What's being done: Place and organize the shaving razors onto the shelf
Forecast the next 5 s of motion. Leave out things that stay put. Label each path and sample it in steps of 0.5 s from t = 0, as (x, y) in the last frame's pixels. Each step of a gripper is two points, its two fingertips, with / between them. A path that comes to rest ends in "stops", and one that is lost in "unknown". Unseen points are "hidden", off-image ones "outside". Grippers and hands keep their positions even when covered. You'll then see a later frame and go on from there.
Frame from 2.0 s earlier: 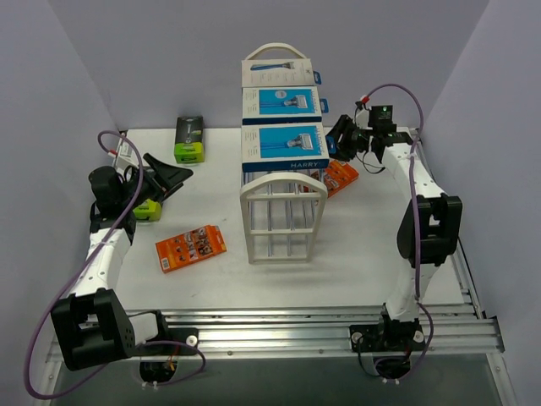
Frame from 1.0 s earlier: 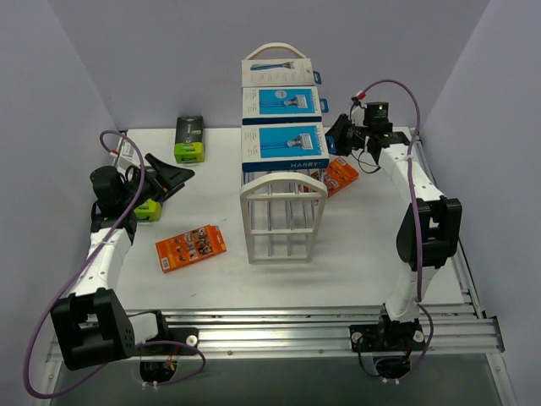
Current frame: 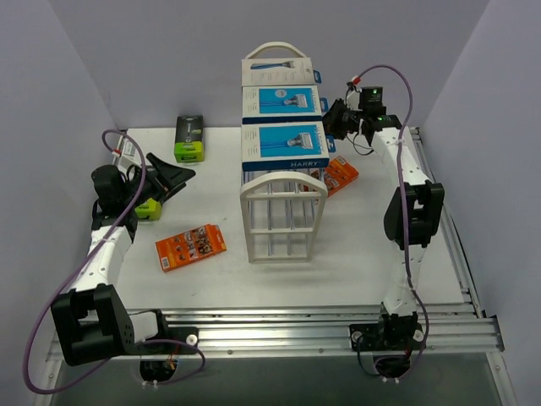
robot's left gripper: (185, 183)/(194, 172) (186, 183)/(194, 172) (186, 181)/(194, 170) (186, 181)/(194, 170) (187, 181)/(194, 170) (186, 182)/(194, 171) (186, 187)/(195, 175) (188, 192)/(200, 180) stops
robot's right gripper: (310, 131)/(311, 132) (310, 123)/(311, 124) (309, 125)/(310, 126) (305, 123)/(306, 124) (306, 120)/(310, 125) (334, 122)/(339, 130) (348, 169)/(358, 180) (347, 182)/(359, 193) (346, 177)/(358, 187) (344, 163)/(355, 173) (335, 148)/(346, 158)

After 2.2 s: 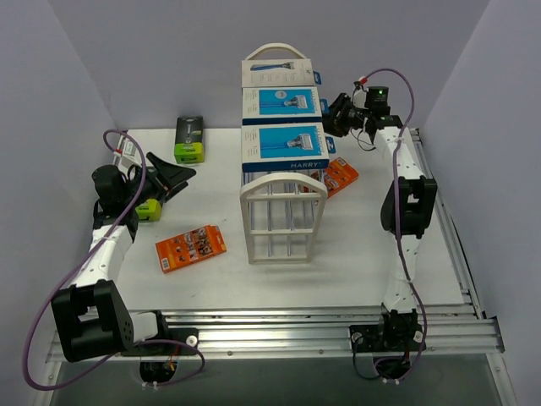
orange razor pack: (330, 180) (331, 181) (333, 182) (334, 184) (336, 185) (337, 186) (339, 187) (340, 188) (342, 189) stops
robot's left gripper: (187, 181)/(194, 170) (186, 183)/(194, 172) (187, 190)/(197, 178) (188, 192)/(200, 180) (188, 192)/(200, 181) (190, 191)/(201, 179) (191, 189)/(201, 177) stops
robot's right gripper: (312, 121)/(317, 127) (347, 129)/(353, 138) (347, 182)/(359, 193) (345, 181)/(358, 192) (345, 173)/(358, 183) (342, 157)/(354, 167) (333, 148)/(344, 157) (336, 141)/(352, 148) (320, 145)/(345, 152) (317, 162)/(342, 167) (316, 165)/(341, 168)

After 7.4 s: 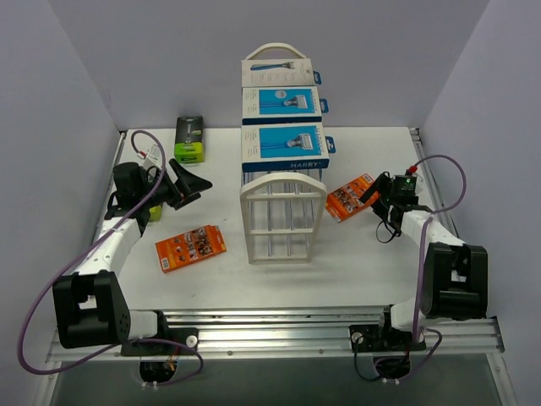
orange razor pack: (352, 197) (351, 196) (351, 195) (347, 193) (344, 194) (343, 194) (343, 194) (342, 194) (340, 194) (336, 194) (333, 194)
robot's left gripper: (200, 193)/(211, 183) (201, 193)/(211, 183) (201, 192)/(211, 182) (202, 190)/(211, 180) (202, 190)/(211, 180) (202, 191)/(212, 181) (205, 192)/(215, 183) (206, 194)/(217, 185) (211, 196)/(222, 187) stops
robot's right gripper: (363, 198)/(384, 217) (360, 196)/(379, 215) (361, 176)/(378, 194) (332, 159)/(348, 171) (344, 164)/(360, 178) (357, 182)/(374, 197) (358, 191)/(372, 202) (353, 194)/(366, 204) (350, 199)/(362, 208) (348, 206)/(354, 211) (349, 207)/(353, 210)

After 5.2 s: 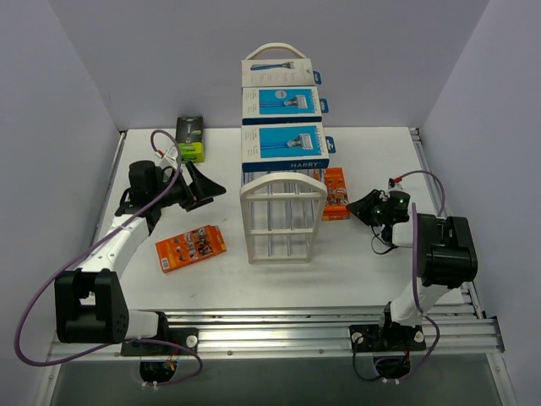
orange razor pack: (332, 194) (331, 194) (330, 195) (330, 195) (330, 195) (330, 194) (330, 194) (335, 197) (343, 201) (348, 204) (350, 206)
robot's right gripper: (347, 207)/(350, 209) (349, 203)/(350, 204) (335, 210)/(346, 217) (331, 212)/(344, 218) (327, 214)/(342, 222) (330, 212)/(344, 221) (336, 216)/(351, 224) (349, 219)/(362, 224) (364, 224)/(369, 226) (367, 223)/(369, 224) (380, 208)/(382, 210)

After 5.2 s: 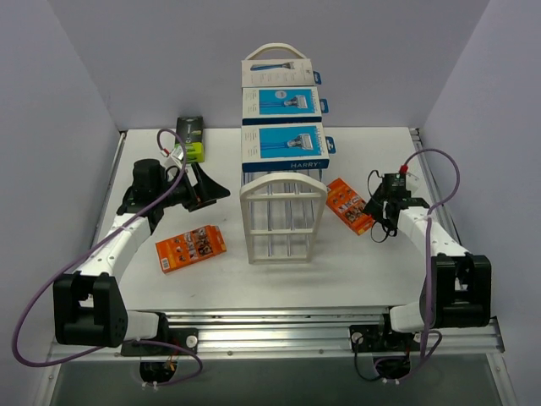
robot's right gripper: (369, 213)/(382, 221) (357, 218)/(380, 230) (358, 219)/(377, 230) (372, 226)/(388, 239) (371, 222)/(388, 235) (371, 220)/(389, 232) (367, 221)/(387, 232) (362, 221)/(382, 232) (363, 223)/(371, 228) (370, 227)/(372, 228) (379, 228)/(381, 229)

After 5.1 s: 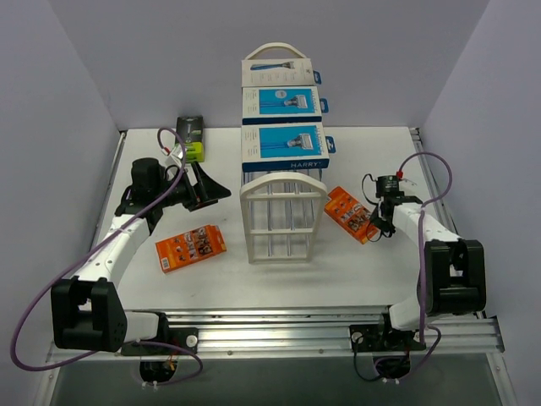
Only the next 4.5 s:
orange razor pack: (353, 215) (353, 215) (353, 215) (353, 215) (353, 213) (354, 209) (356, 202) (370, 199) (373, 199) (377, 200)
robot's right gripper: (379, 227)/(382, 228) (362, 212)/(386, 224) (334, 205)/(363, 202) (333, 209)/(360, 196) (333, 216)/(357, 202) (332, 204)/(353, 195) (340, 190)/(358, 190) (360, 183)/(372, 190) (364, 183)/(375, 190) (371, 183)/(382, 193)

